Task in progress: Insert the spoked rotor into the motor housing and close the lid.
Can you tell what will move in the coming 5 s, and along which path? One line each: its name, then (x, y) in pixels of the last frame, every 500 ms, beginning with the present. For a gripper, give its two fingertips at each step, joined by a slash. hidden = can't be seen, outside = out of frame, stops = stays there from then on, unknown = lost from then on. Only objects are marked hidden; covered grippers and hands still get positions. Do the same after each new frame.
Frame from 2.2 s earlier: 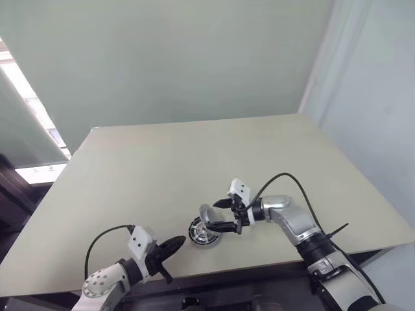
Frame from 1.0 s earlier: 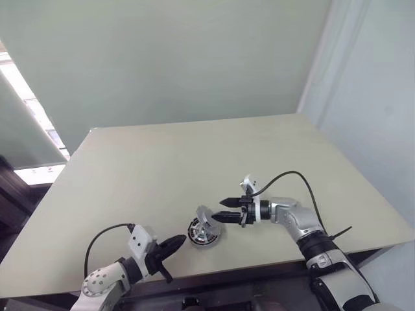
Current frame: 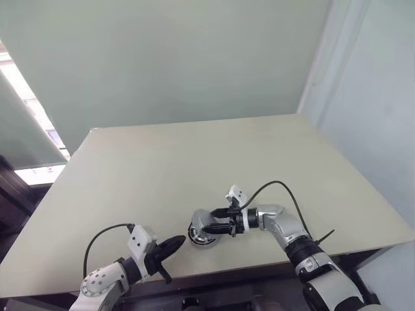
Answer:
grey round lid: (204, 223) (203, 226) (202, 230) (202, 231) (202, 231) (202, 232) (203, 232) (204, 232) (205, 232) (207, 232) (209, 231)
left gripper: (185, 237)/(184, 236) (179, 236)/(177, 235) (172, 235)/(170, 234) (176, 237)/(174, 236) (178, 239)/(176, 238) (179, 239)/(177, 237) (180, 236)/(178, 235) (182, 235)/(181, 233) (192, 231)/(190, 229) (195, 230)/(193, 229) (197, 230)/(195, 228)
right gripper: (202, 229)/(210, 213) (199, 234)/(207, 216) (197, 238)/(205, 219) (196, 238)/(204, 220) (196, 238)/(203, 221) (196, 239)/(203, 222) (197, 239)/(204, 221) (199, 238)/(205, 221) (199, 238)/(205, 221) (201, 239)/(207, 221) (202, 240)/(209, 221)

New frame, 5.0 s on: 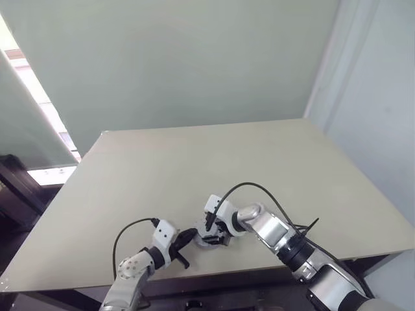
grey round lid: (209, 231) (209, 231) (209, 231) (208, 232) (207, 234) (205, 235) (201, 236) (198, 237) (196, 227) (195, 217) (192, 212)
grey motor housing: (210, 235) (210, 234) (210, 234) (209, 235) (208, 237) (205, 238) (201, 239) (198, 240) (197, 231) (196, 221) (193, 217)
left gripper: (197, 230)/(195, 228) (198, 227)/(196, 226) (198, 226)/(196, 225) (198, 227)/(196, 225) (197, 228)/(195, 227) (195, 228)/(193, 226) (193, 228)/(189, 226) (191, 229)/(182, 224) (178, 221)/(173, 220) (165, 214)/(164, 216) (173, 206)/(172, 217)
right gripper: (202, 240)/(209, 221) (208, 223)/(216, 215) (217, 213)/(223, 219) (216, 218)/(225, 230) (207, 225)/(215, 238) (205, 228)/(213, 240) (203, 233)/(210, 242) (202, 236)/(207, 244) (202, 226)/(206, 235) (202, 217)/(205, 226) (199, 211)/(202, 222)

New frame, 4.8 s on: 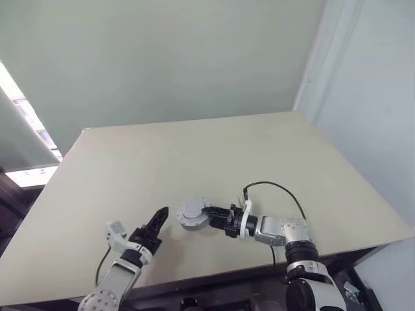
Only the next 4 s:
grey round lid: (193, 211) (190, 213) (188, 213) (190, 212) (179, 203) (145, 194) (130, 202) (127, 210) (127, 213)
grey motor housing: (194, 216) (191, 218) (189, 218) (191, 217) (179, 207) (145, 197) (131, 206) (129, 213) (128, 216)
left gripper: (167, 207)/(167, 213) (182, 203)/(180, 222) (188, 208)/(185, 224) (186, 206)/(184, 222) (172, 198)/(172, 212) (138, 188)/(140, 202) (126, 195)/(128, 209) (127, 197)/(126, 212) (116, 194)/(98, 207)
right gripper: (202, 210)/(204, 221) (196, 212)/(199, 223) (196, 211)/(199, 222) (192, 206)/(203, 223) (192, 195)/(198, 202) (191, 215)/(203, 202) (188, 225)/(202, 205) (189, 227)/(202, 205) (190, 224)/(204, 203)

